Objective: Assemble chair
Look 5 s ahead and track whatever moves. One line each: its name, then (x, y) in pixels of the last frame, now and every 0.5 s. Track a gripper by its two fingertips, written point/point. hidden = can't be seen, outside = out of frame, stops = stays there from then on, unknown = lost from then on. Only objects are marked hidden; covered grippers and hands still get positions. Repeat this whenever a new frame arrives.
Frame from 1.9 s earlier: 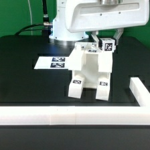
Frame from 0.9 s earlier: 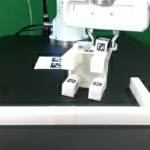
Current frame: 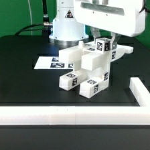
white chair assembly: (91, 66) (91, 66) (91, 66) (91, 66) (91, 66) (91, 66) (91, 66) (93, 65) (96, 64) (98, 64) (98, 64)
gripper: (101, 45)/(109, 47) (94, 44)/(116, 48) (92, 45)/(118, 47) (93, 47)/(117, 46) (95, 48)/(112, 46) (99, 48)/(108, 47) (98, 48)/(109, 48) (98, 47)/(109, 48) (100, 47)/(109, 49) (101, 46)/(111, 49) (98, 42)/(118, 47)

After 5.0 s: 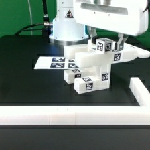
white chair assembly: (98, 64) (98, 64) (98, 64) (98, 64) (98, 64) (98, 64) (98, 64) (99, 64) (100, 64) (101, 67) (103, 76)
white tagged cube nut: (105, 45) (105, 45) (105, 45) (105, 45) (105, 45) (105, 45) (105, 45) (104, 46) (103, 46) (105, 49) (107, 56)
gripper: (98, 42)/(118, 47) (102, 36)/(123, 40) (103, 35)/(124, 38) (103, 33)/(126, 34) (94, 31)/(116, 30) (89, 38)/(111, 36) (82, 44)/(102, 41) (81, 47)/(101, 44) (80, 51)/(101, 48) (77, 54)/(99, 52) (76, 61)/(100, 59)

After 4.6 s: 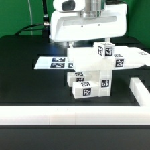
white chair assembly: (102, 68) (103, 78) (103, 79) (104, 79) stops
white tagged cube nut: (106, 50) (108, 58) (108, 59) (108, 60) stops
gripper: (77, 56)/(100, 53) (74, 62)/(98, 60) (76, 64)/(101, 62) (80, 55)/(104, 53) (80, 53)/(104, 51) (86, 56)/(109, 55) (86, 58)/(109, 57) (87, 65)/(108, 65) (87, 68)/(106, 69) (92, 68)/(101, 69) (93, 56)/(102, 56)

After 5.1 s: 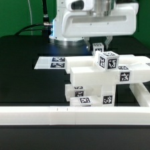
white tagged cube nut: (98, 49) (97, 49) (87, 41) (85, 40) (89, 42) (93, 39) (97, 41) (97, 44) (97, 47) stops
gripper: (93, 52)/(102, 52) (92, 50)/(102, 49) (81, 41)/(92, 40) (79, 40)/(90, 39) (83, 42)/(94, 42) (86, 40)/(99, 39) (89, 41)/(101, 40) (91, 45)/(103, 44) (91, 48)/(103, 48) stops

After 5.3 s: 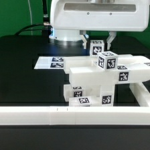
white chair assembly: (103, 80) (103, 80) (102, 81) (102, 82) (101, 83) (101, 83) (101, 83) (101, 83) (101, 83) (101, 83) (98, 82)
white tagged cube nut: (108, 61) (108, 61) (107, 61) (105, 62) (102, 64) (102, 64) (102, 64) (102, 64) (102, 64) (102, 63) (99, 63)
gripper: (90, 48)/(103, 48) (91, 47)/(103, 49) (92, 47)/(103, 50) (94, 48)/(101, 52) (97, 48)/(103, 53) (95, 47)/(109, 55) (91, 48)/(113, 54) (88, 50)/(116, 53) (86, 52)/(115, 52) (91, 52)/(108, 52) (86, 52)/(98, 52)

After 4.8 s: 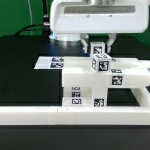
white chair assembly: (100, 82) (95, 83) (94, 83) (94, 83) (93, 83) (93, 82) (93, 82) (93, 82) (93, 82) stops
white tagged cube nut: (101, 63) (96, 63) (95, 64) (94, 64) (93, 64) (92, 64) stops
white tagged cube nut: (98, 49) (91, 50) (91, 50) (92, 50) (92, 50) (92, 50) (92, 50) (92, 50) (92, 50) (91, 51) (89, 51)
gripper: (93, 52)/(105, 52) (85, 52)/(97, 53) (87, 52)/(97, 54) (90, 52)/(97, 55) (91, 51)/(97, 56) (86, 49)/(105, 57) (81, 50)/(107, 56) (79, 53)/(107, 54) (81, 54)/(102, 53) (84, 54)/(96, 54) (84, 54)/(95, 55)

